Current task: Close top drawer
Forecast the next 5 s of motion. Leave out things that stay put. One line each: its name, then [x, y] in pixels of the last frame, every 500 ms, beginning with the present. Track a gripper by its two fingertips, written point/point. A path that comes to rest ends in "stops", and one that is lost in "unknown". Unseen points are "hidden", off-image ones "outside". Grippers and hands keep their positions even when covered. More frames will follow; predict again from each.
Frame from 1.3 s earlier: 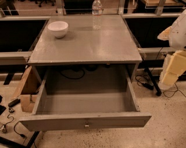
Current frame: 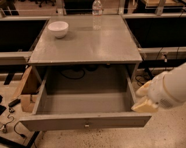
gray wooden drawer: [86, 97] [86, 97] [86, 97] [86, 96] [87, 94] [86, 92] [86, 90] [86, 87] [86, 85] [87, 82] [87, 79]
white gripper with yellow fingers: [136, 93]/[132, 108] [127, 120]/[125, 124] [121, 137]/[120, 141] [117, 130]/[115, 133] [114, 127]/[113, 130] [113, 125]/[112, 127] [111, 121]/[110, 124] [110, 118]/[109, 120] [110, 116]/[109, 118] [109, 111]/[108, 114] [108, 107]/[107, 110]

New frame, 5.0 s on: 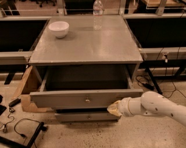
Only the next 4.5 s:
gray wooden drawer: [87, 79] [87, 77] [87, 74] [86, 71] [86, 70] [86, 70] [86, 69] stops
white gripper with yellow fingers: [108, 107]/[107, 110] [107, 102]/[106, 104] [106, 97]/[105, 100] [105, 94]/[104, 96] [105, 93]/[104, 95] [106, 92]/[104, 98] [109, 88]/[103, 104] [110, 86]/[103, 108] [109, 89]/[103, 106] [108, 92]/[103, 103]

